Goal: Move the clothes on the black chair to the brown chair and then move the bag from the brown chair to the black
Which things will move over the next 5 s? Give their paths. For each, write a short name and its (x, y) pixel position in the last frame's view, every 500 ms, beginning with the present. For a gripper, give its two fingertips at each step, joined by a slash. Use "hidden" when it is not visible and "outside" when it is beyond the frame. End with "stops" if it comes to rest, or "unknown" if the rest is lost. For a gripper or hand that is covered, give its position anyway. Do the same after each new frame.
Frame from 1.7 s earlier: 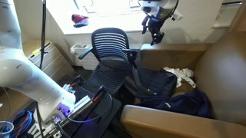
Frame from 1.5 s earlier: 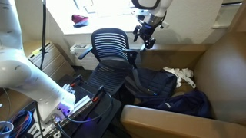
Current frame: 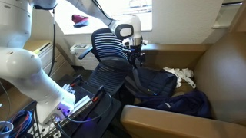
gripper: (132, 63)/(141, 66) (131, 66)/(140, 68) (131, 69)/(141, 68) (131, 69)/(141, 67) (131, 75)/(139, 73) (131, 78)/(139, 75) (130, 79)/(137, 75) (130, 81)/(138, 76) (136, 82)/(144, 78) (137, 81)/(144, 75) (138, 87)/(144, 81)

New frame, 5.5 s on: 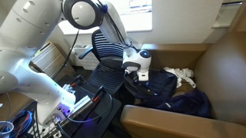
black backpack: (151, 84) (151, 84) (151, 84) (152, 84) (152, 84) (156, 85) (163, 84) (162, 80) (171, 68) (180, 56) (201, 32)
gripper: (136, 87)/(142, 80) (135, 88)/(141, 82) (135, 89)/(140, 83) (137, 87)/(139, 85) (143, 86)/(143, 86) (162, 85)/(163, 84) (175, 62)/(175, 61) (180, 49)/(181, 48) outside outside outside

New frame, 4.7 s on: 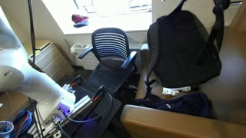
black backpack: (184, 51) (207, 19) (176, 2) (120, 6) (119, 22) (118, 36) (116, 34) (109, 28) (105, 29) (108, 40) (110, 44)
gripper: outside outside outside outside outside outside outside outside outside outside (88, 6)/(88, 6)

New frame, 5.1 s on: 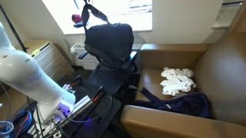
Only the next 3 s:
black backpack: (110, 44) (110, 42) (110, 41) (110, 43) (110, 46) (110, 62) (110, 62)
gripper: (89, 7)/(89, 7) outside outside outside (93, 2)/outside (100, 16)/(105, 11) (103, 19)/(108, 16)

